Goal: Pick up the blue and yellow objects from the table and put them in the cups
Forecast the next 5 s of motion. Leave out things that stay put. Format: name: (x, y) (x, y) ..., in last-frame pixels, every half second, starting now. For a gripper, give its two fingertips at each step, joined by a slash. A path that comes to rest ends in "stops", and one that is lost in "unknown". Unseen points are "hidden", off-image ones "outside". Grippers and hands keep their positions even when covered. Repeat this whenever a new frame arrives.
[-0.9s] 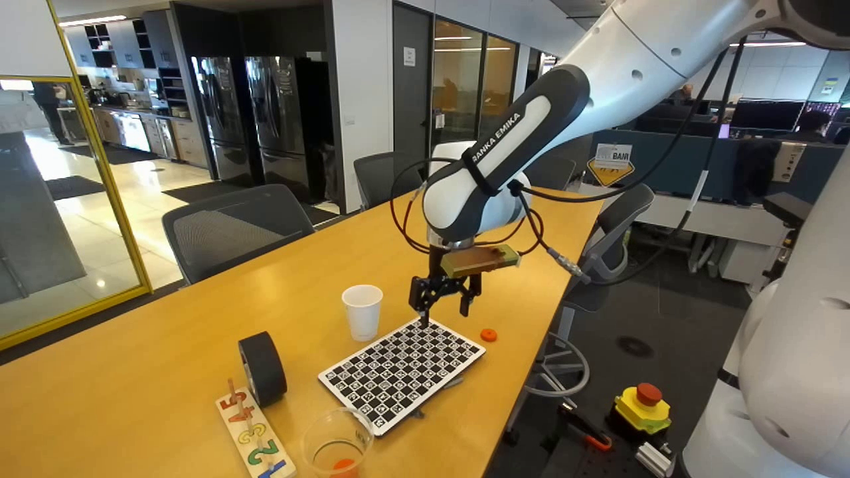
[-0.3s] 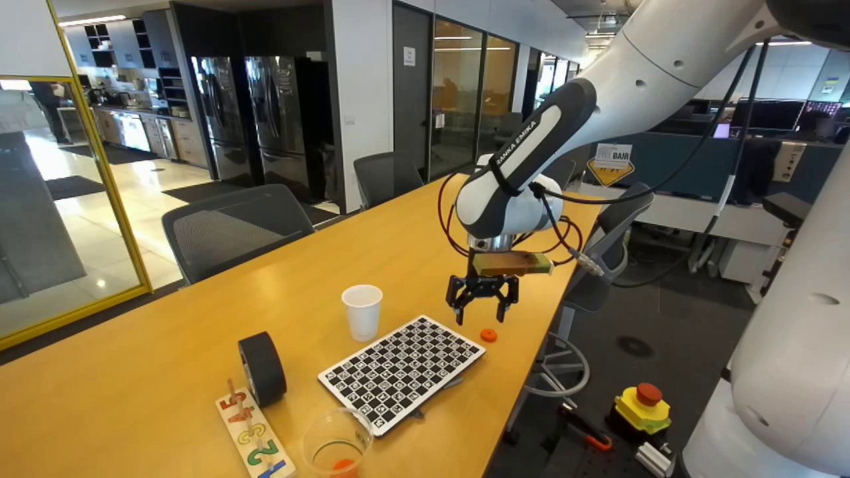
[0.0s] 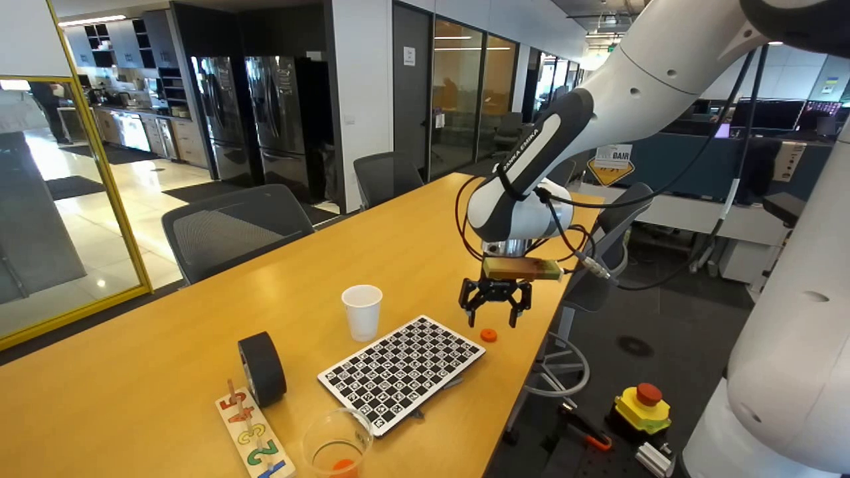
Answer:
small orange disc: (489, 335) (489, 335) (489, 335) (489, 335) (485, 333) (461, 329) (433, 323) (400, 335) (374, 366) (360, 394) (355, 419)
gripper: (511, 326)/(473, 326) (514, 335)/(477, 334) (508, 335)/(472, 335) (504, 335)/(472, 335) (494, 334)/(478, 334) (484, 326)/(468, 326) (450, 318)/(433, 320) (407, 331)/(389, 337) (381, 359)/(362, 370) (360, 385)/(341, 403) (349, 408)/(329, 430)

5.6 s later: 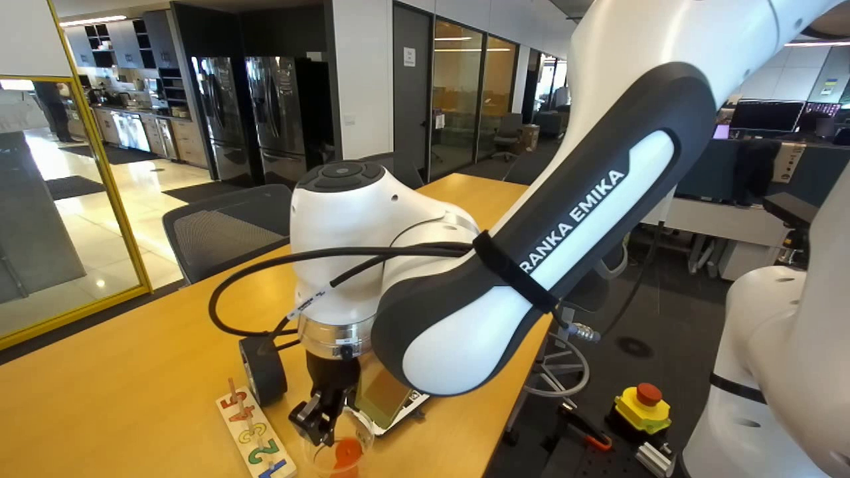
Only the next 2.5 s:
gripper: (351, 408)/(326, 438) (361, 389)/(321, 441) (412, 324)/(383, 364) (500, 257)/(482, 288) (545, 229)/(524, 249) (557, 229)/(533, 245)

